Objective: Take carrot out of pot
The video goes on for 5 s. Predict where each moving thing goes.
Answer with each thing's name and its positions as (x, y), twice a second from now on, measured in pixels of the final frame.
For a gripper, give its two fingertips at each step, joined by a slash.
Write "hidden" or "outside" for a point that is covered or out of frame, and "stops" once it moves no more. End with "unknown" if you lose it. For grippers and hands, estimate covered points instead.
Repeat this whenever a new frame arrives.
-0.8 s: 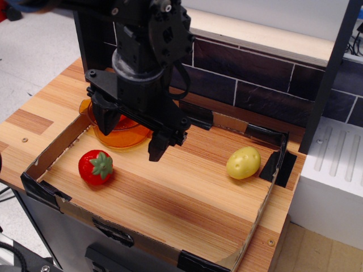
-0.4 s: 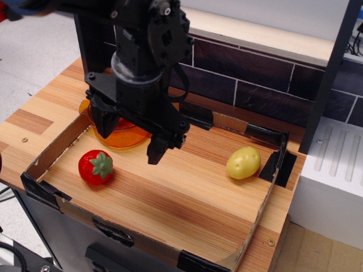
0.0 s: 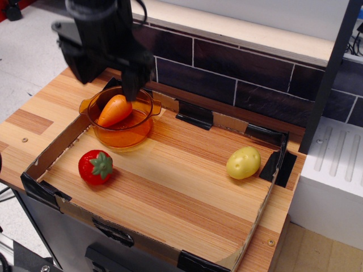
orange toy carrot: (115, 110) (115, 110) (115, 110) (115, 110) (118, 110) (120, 110) (119, 106) (125, 89) (149, 93) (164, 130) (164, 150)
black robot gripper: (84, 83)/(130, 100) (73, 73)/(116, 85) (87, 94)/(126, 107) (98, 105)/(136, 113) (101, 113)/(138, 120) (103, 116)/(138, 122) (105, 114)/(133, 118) (111, 96)/(139, 101) (133, 99)/(165, 108) (147, 135)/(178, 146) (143, 152)/(176, 166)

